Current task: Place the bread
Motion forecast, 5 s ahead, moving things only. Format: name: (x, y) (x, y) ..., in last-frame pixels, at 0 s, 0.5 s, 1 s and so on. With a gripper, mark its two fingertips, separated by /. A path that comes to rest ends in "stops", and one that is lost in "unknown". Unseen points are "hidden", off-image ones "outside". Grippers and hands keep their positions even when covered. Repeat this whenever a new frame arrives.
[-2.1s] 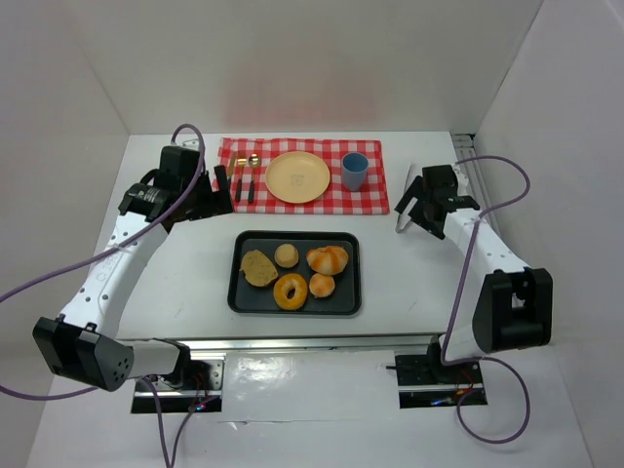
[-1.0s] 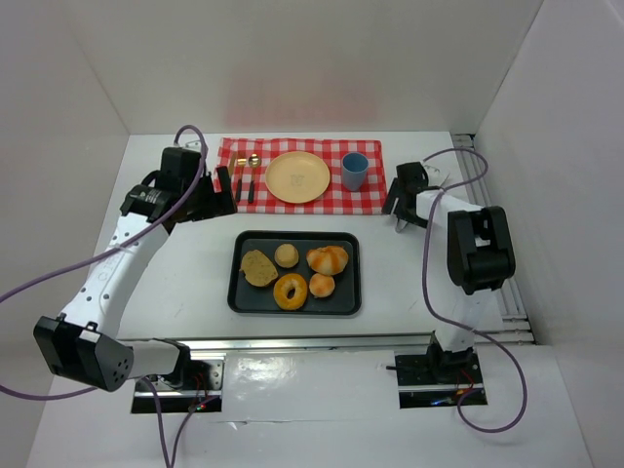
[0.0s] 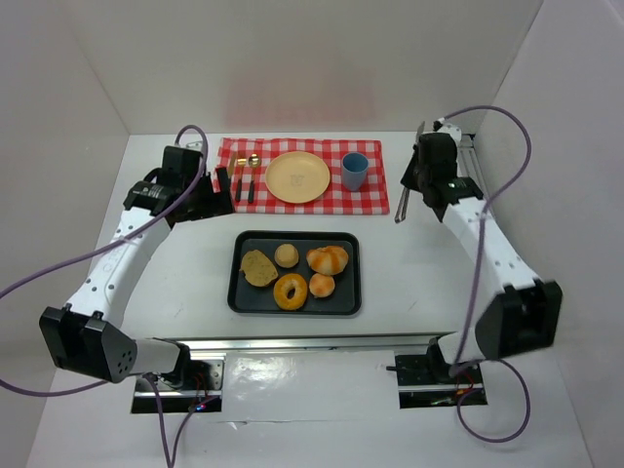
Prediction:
metal tongs: (412, 173) (336, 233) (317, 242) (310, 252) (308, 251) (313, 222) (317, 187) (311, 187) (307, 212) (318, 272) (304, 297)
small pale round bun: (287, 255) (287, 255) (287, 255) (287, 255) (286, 250) (294, 215) (304, 174) stops
robot's left gripper: (200, 213)/(233, 208) (200, 218)/(232, 211) (194, 218)/(226, 210) (191, 216)/(222, 207) (191, 219)/(222, 211) (190, 219)/(221, 210) (188, 219)/(220, 210) (192, 220)/(223, 211) (198, 222)/(228, 214) (210, 252)/(240, 246) (208, 248)/(238, 241)
robot's right gripper: (407, 175)/(411, 176) (329, 243)/(336, 242) (309, 246)/(324, 242) (303, 257)/(321, 250) (302, 265)/(319, 258) (306, 230)/(319, 226) (314, 190)/(327, 187) (308, 183)/(327, 180) (295, 227)/(314, 218) (312, 275)/(331, 266) (301, 311)/(319, 300)

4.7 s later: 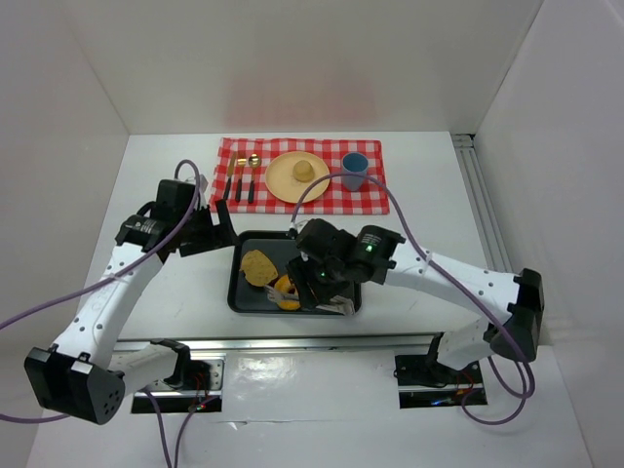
metal tongs: (308, 299) (301, 296) (298, 297) (294, 283) (292, 270) (302, 267) (296, 199) (292, 187) (291, 185) (364, 182) (416, 184)
golden bagel: (290, 292) (287, 288) (284, 286) (280, 272) (280, 261) (289, 257) (284, 182) stops
flat bread slice: (258, 268) (256, 267) (253, 266) (252, 259) (253, 253) stops
robot's left gripper: (208, 248)/(238, 241) (207, 248)/(237, 240) (204, 246)/(234, 237) (194, 245)/(224, 235) (190, 243)/(219, 232) (191, 242)/(219, 230) (191, 232)/(220, 220) (201, 233)/(229, 221) (204, 229)/(232, 218) (220, 182)/(244, 173) (211, 200)/(237, 193)
robot's right gripper: (303, 303)/(322, 292) (298, 312)/(317, 300) (297, 311)/(306, 303) (290, 287)/(295, 283) (293, 276)/(298, 272) (303, 272)/(308, 269) (290, 192)/(295, 190) (289, 188)/(293, 186) (284, 191)/(297, 185) (348, 177)/(365, 176) (416, 192)/(430, 198)

